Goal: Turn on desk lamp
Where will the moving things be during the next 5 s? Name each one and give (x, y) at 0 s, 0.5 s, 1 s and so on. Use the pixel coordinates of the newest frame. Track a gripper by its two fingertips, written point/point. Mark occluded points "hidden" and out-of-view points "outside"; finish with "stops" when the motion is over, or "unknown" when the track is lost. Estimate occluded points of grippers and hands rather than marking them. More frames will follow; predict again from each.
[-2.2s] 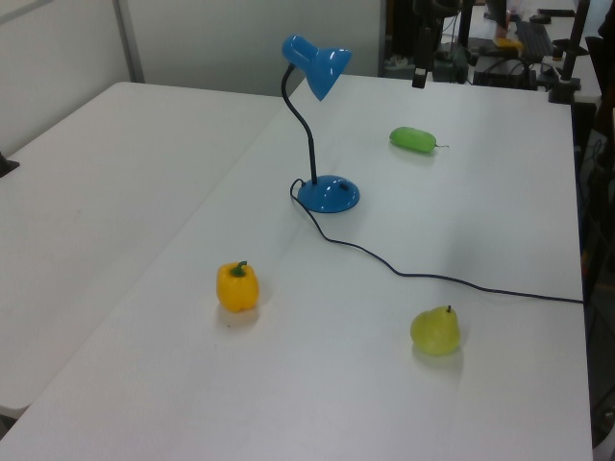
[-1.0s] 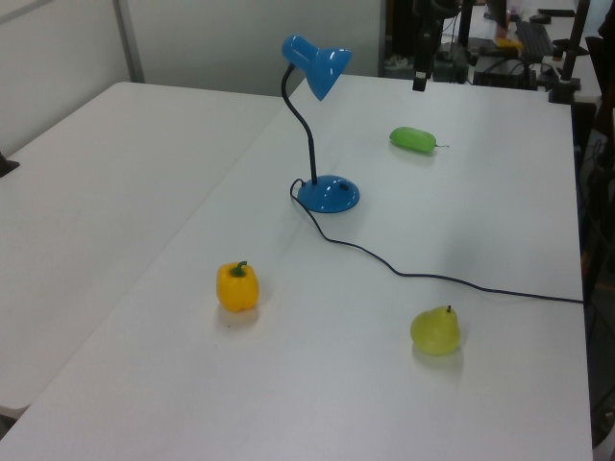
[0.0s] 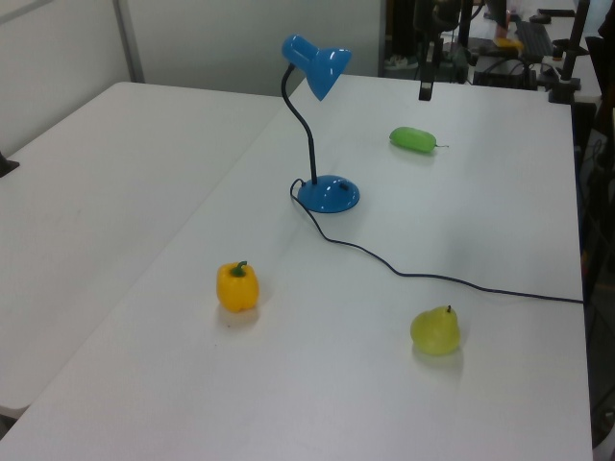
gripper: (425, 100)/(425, 101) (424, 135)/(424, 135) (396, 156)/(396, 156) (366, 163)/(366, 163) (350, 168)/(350, 169) (350, 174)/(350, 175) (347, 176)/(347, 176) (344, 178)/(344, 179) (341, 181)/(341, 182) stops

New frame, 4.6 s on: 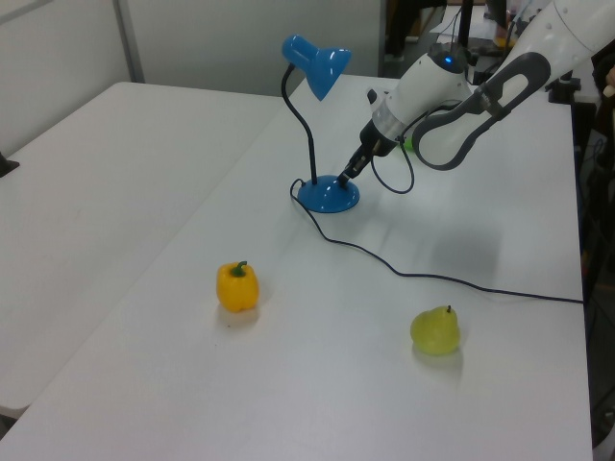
gripper: (341, 182)/(341, 182) (341, 182)/(341, 182) (341, 182)/(341, 182) (341, 182)/(341, 182) (341, 182)/(341, 183) (341, 184)/(341, 184) (341, 184)/(341, 184) (340, 183)/(339, 184) (340, 183)/(340, 183) (354, 178)/(354, 178) (403, 168)/(398, 177)

